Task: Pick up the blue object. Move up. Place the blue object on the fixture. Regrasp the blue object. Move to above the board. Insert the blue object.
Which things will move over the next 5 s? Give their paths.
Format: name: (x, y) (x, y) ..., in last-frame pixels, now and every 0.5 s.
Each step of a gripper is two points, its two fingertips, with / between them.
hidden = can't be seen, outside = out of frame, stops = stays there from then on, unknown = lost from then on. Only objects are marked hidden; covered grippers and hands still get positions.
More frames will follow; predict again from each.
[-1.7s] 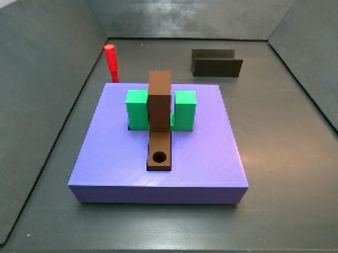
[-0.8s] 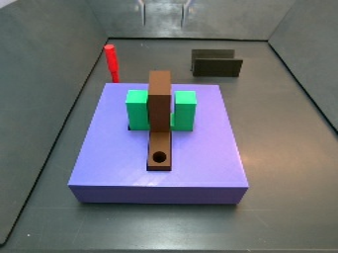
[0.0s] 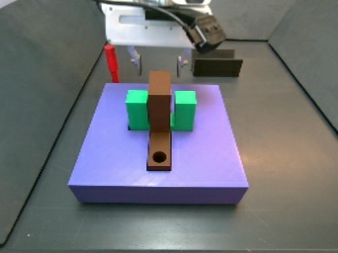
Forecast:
blue hexagonal peg: hidden hidden hidden hidden hidden hidden hidden hidden (158, 69) (162, 63) (171, 54)
gripper: (177, 74)/(141, 73) (175, 81)/(140, 80) (177, 89)/(142, 87) (177, 92)/(142, 90) (176, 94)/(141, 91) (165, 93)/(150, 91) (166, 92)/(150, 91) (166, 91)/(150, 91) (165, 88)/(150, 87) (168, 72)/(152, 71) (184, 62)/(168, 61)

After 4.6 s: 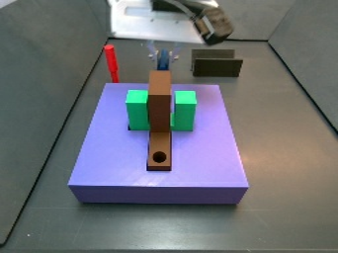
blue hexagonal peg: (163, 61) (174, 53) (184, 44) (192, 38) (204, 40) (213, 42) (219, 46) (221, 52) (221, 55) stops
gripper: (172, 70)/(155, 69) (187, 60)/(170, 59) (197, 47)/(181, 47) (202, 36)/(185, 36) (212, 41)/(195, 41) (224, 38)/(207, 39) (232, 41)/(216, 42) (231, 51)/(215, 52) (230, 53)/(215, 53) (240, 52)/(206, 53) (249, 36)/(213, 38)

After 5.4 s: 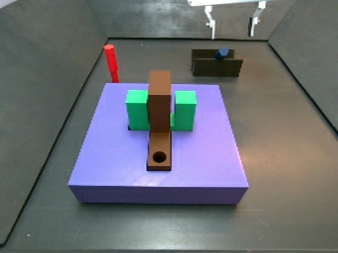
gripper: (250, 34)/(214, 37) (248, 33)/(214, 36) (249, 31)/(215, 34) (251, 33)/(216, 37) (250, 36)/(214, 40) (243, 45)/(208, 49) (239, 51)/(205, 54) (230, 54)/(209, 56) (228, 54)/(213, 55) stops

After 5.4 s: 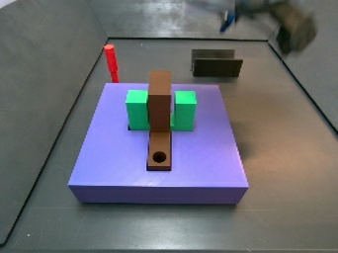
blue hexagonal peg: (228, 21) hidden hidden hidden hidden hidden (164, 50) (156, 88) (154, 114) (156, 126) (159, 130)
gripper: (237, 18)/(220, 20) outside outside outside outside outside (184, 34)/(144, 30) (172, 74)/(135, 70) (172, 107)/(137, 104) (172, 119)/(139, 115) (177, 125)/(145, 120)

